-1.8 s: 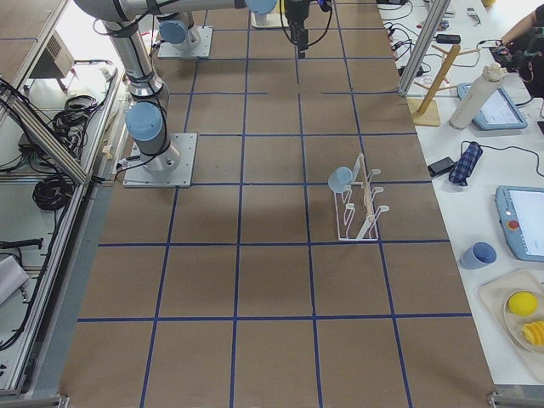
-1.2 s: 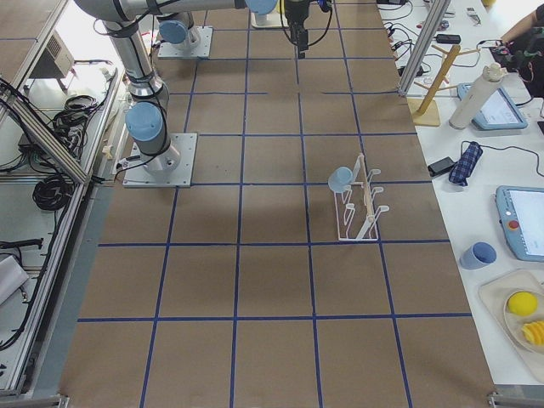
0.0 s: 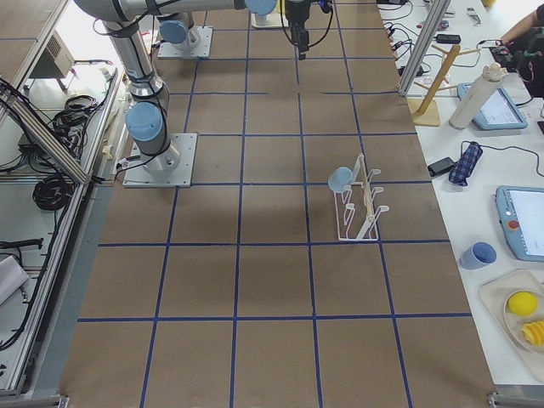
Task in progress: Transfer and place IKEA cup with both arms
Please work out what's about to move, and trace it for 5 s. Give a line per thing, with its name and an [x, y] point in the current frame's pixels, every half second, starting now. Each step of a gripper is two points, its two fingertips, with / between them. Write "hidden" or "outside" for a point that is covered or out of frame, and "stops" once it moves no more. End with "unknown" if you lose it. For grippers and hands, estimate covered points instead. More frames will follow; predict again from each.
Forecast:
light blue cup: [341, 178] [341, 178] [341, 178] [341, 178] [341, 178] [341, 178] [341, 178] [341, 178] [341, 177] [339, 169] [332, 148]
black two-finger gripper: [303, 59]/[302, 53] [306, 65]/[305, 58] [314, 88]/[316, 81] [326, 123]/[330, 115] [330, 143]/[341, 139] [331, 155]/[351, 157] [332, 166]/[358, 173] [332, 168]/[355, 174] [333, 170]/[352, 175] [331, 163]/[348, 168] [324, 143]/[342, 148]

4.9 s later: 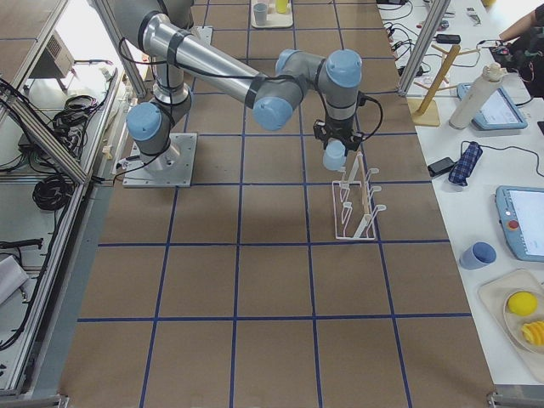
light blue cup: [335, 155] [325, 133] [314, 111] hidden hidden hidden hidden hidden hidden hidden hidden
black two-finger gripper: [326, 149]/[345, 153] [318, 128]/[334, 134] [310, 107]/[323, 116] [305, 93]/[315, 102] [302, 85]/[310, 95] [299, 76]/[304, 87] [298, 61]/[302, 72] [297, 45]/[299, 57] [295, 36]/[297, 48] [295, 32]/[296, 44] [296, 30]/[298, 42]

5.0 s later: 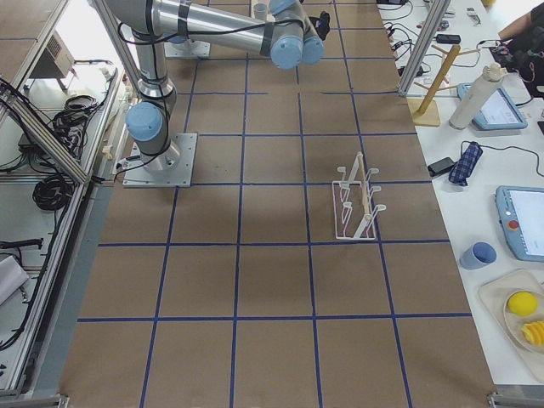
black two-finger gripper: [296, 30]/[298, 42] [299, 29]/[301, 43] [302, 29]/[305, 45] [302, 48]/[303, 55] [300, 81]/[297, 71] [303, 74]/[297, 63] [305, 69]/[302, 60] [304, 66]/[304, 58] stops

